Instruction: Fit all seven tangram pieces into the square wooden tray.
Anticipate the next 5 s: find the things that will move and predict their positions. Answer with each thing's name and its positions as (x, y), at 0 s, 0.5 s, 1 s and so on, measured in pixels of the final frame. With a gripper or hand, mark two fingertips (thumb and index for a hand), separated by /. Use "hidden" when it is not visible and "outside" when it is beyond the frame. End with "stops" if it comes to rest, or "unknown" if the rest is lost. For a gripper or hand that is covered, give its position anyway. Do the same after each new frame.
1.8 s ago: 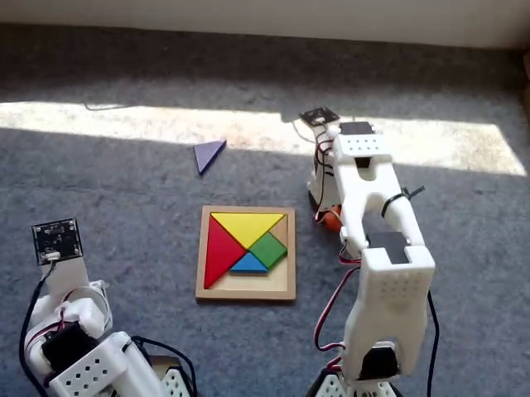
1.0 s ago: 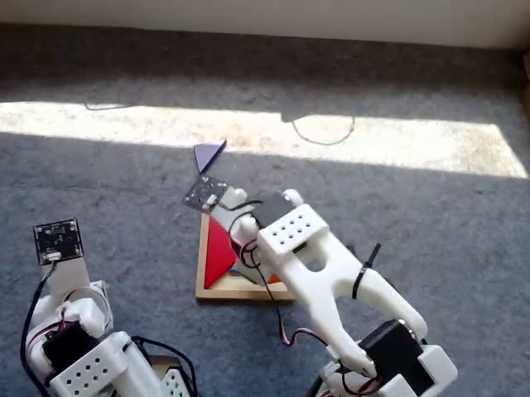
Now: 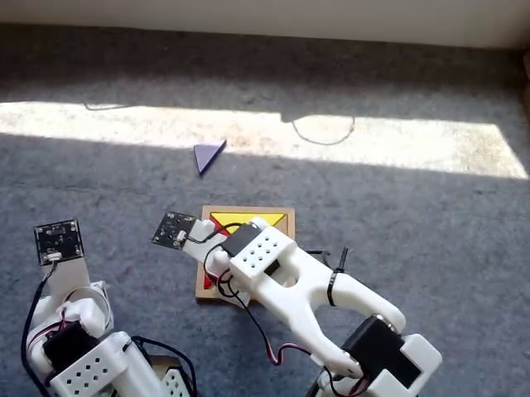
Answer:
left gripper: (89, 304)/(101, 301) (89, 304)/(101, 301) (89, 304)/(101, 301) (89, 304)/(101, 301) (89, 304)/(101, 301) (89, 304)/(101, 301) (89, 304)/(101, 301) (89, 304)/(101, 301) (91, 304)/(103, 300) (91, 285)/(104, 283) (113, 227)/(127, 229)
right gripper: (243, 291)/(259, 268) (236, 290)/(253, 269) (239, 295)/(256, 272) (230, 293)/(248, 270) (228, 291)/(246, 269) (226, 289)/(244, 267) (253, 280)/(271, 263) (314, 294)/(333, 285) (330, 286)/(345, 281) stops

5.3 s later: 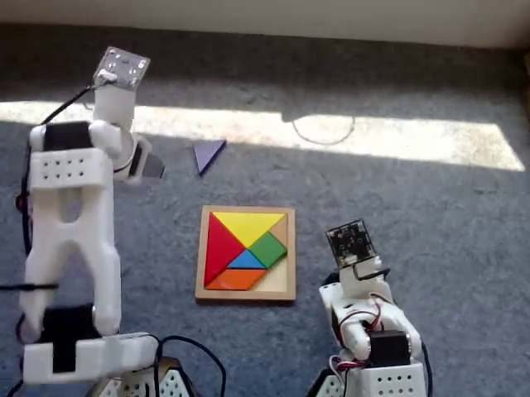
purple triangle piece: (209, 155) (209, 155) (208, 156) (210, 163) (214, 176) (216, 181) (217, 182) (215, 181) (218, 180) stops
left gripper: (149, 169)/(162, 172) (174, 136)/(188, 137) (186, 146)/(199, 146) (191, 153)/(204, 154) (200, 164)/(211, 166) (205, 172)/(216, 174) (204, 174)/(214, 176) (191, 176)/(202, 178) (188, 181)/(199, 183) (200, 178)/(211, 179) (189, 167)/(201, 169)
human hand: outside (73, 393)/(131, 394) (112, 389)/(180, 393) (132, 395)/(194, 395) outside outside outside outside outside outside outside

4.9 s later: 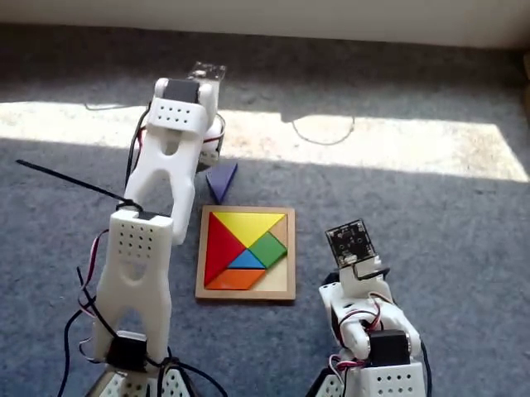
purple triangle piece: (221, 180) (221, 180) (221, 180) (222, 181) (225, 183) hidden (238, 183) (258, 186) (269, 187) (270, 189) (284, 195)
left gripper: (193, 169)/(205, 170) (176, 162)/(188, 164) (174, 180)/(187, 182) (193, 190)/(206, 192) (215, 195)/(228, 199) (218, 197)/(231, 201) (208, 192)/(221, 196) (231, 193)/(244, 198) (243, 196)/(255, 201) (236, 193)/(248, 198) (254, 195)/(266, 201)

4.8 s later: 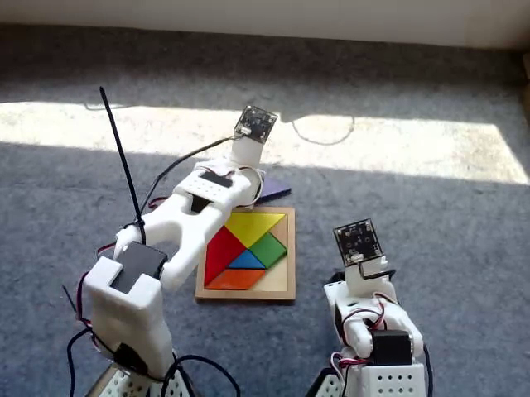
purple triangle piece: (270, 190) (304, 201) (310, 200) (311, 199) (311, 199) (311, 199) (311, 199) (311, 199) hidden hidden hidden
left gripper: (238, 191)/(251, 196) (278, 201)/(289, 209) (269, 202)/(281, 210) (182, 217)/(196, 221) (151, 237)/(166, 238) (140, 257)/(154, 257) (135, 272)/(149, 271) stops
right gripper: (335, 281)/(348, 278) (335, 281)/(348, 278) (341, 280)/(353, 277) (342, 280)/(354, 277) (346, 275)/(358, 273) (350, 270)/(363, 268) (357, 256)/(369, 253) (320, 232)/(349, 226) (296, 218)/(330, 206) (296, 213)/(330, 202) (297, 210)/(329, 200)

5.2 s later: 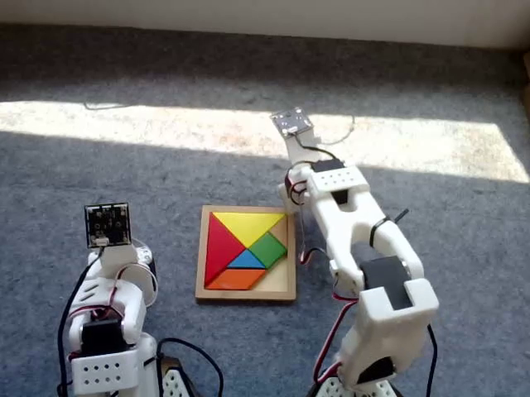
right gripper: (297, 209)/(329, 199) (298, 207)/(325, 198) (297, 210)/(320, 202) (289, 236)/(310, 225) (281, 261)/(300, 248) (276, 285)/(286, 265) (270, 293)/(277, 271) (263, 287)/(278, 268) (263, 292)/(279, 273) (263, 296)/(280, 279) (266, 302)/(284, 286)

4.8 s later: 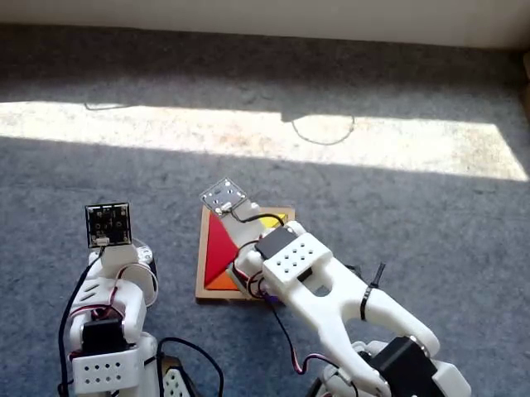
purple triangle piece: (274, 290) (275, 297) (277, 304) (275, 310) (272, 309) hidden hidden hidden hidden hidden hidden
right gripper: (263, 299)/(281, 282) (271, 307)/(289, 291) (279, 316)/(297, 300) (283, 320)/(303, 302) (279, 317)/(303, 298) (273, 324)/(295, 303) (268, 326)/(291, 305) (265, 327)/(285, 305) (267, 328)/(282, 310) (271, 332)/(287, 315) (276, 327)/(293, 310)

